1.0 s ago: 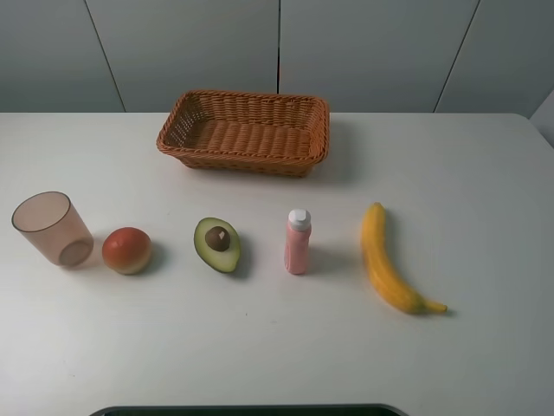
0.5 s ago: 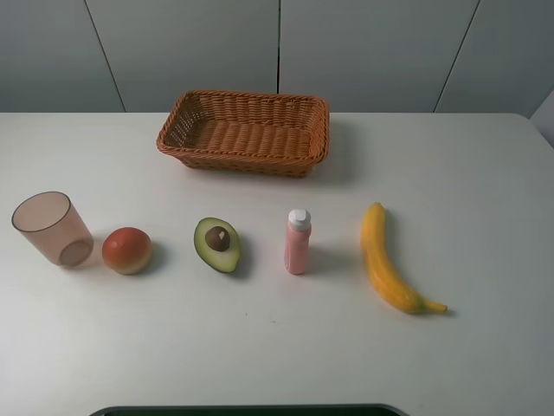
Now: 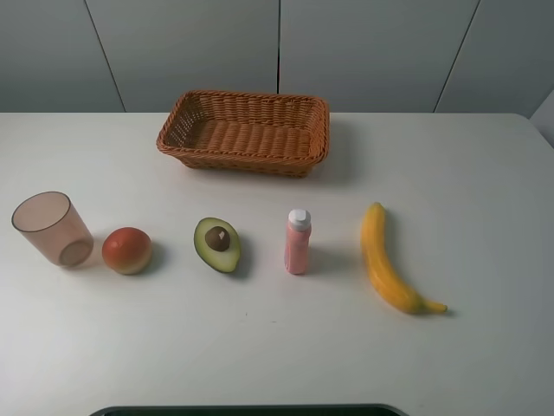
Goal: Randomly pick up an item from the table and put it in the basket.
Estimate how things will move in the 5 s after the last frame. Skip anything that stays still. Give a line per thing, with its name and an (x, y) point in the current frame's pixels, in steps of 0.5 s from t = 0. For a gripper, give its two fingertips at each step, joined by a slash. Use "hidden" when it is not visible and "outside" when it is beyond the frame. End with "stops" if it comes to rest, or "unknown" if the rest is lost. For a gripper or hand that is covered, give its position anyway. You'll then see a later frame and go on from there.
yellow banana: (390, 270) (390, 270) (390, 270) (390, 270) (390, 270) (390, 270) (390, 270) (390, 270) (387, 267) (362, 199) (316, 69)
black robot gripper: outside outside outside outside (454, 191)/(515, 171) (366, 236)/(426, 217) (344, 264)/(401, 252) (343, 267)/(392, 257) (355, 266)/(388, 256) (337, 209)/(359, 198) (292, 100)/(307, 87)

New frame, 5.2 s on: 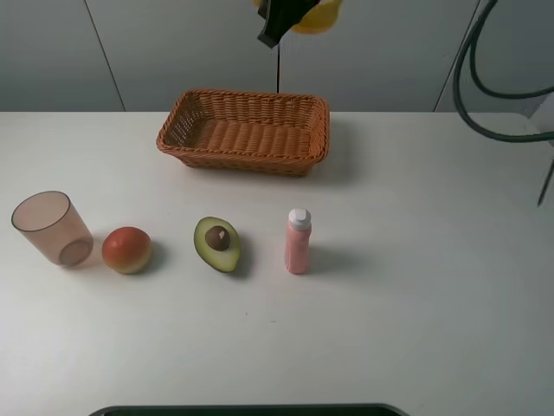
yellow banana: (294, 7) (266, 71) (244, 121) (239, 136) stops
black robot gripper: (270, 48)/(282, 35) (249, 106)/(262, 92) (236, 147)/(248, 130) (239, 148)/(248, 128) outside outside outside outside outside outside outside

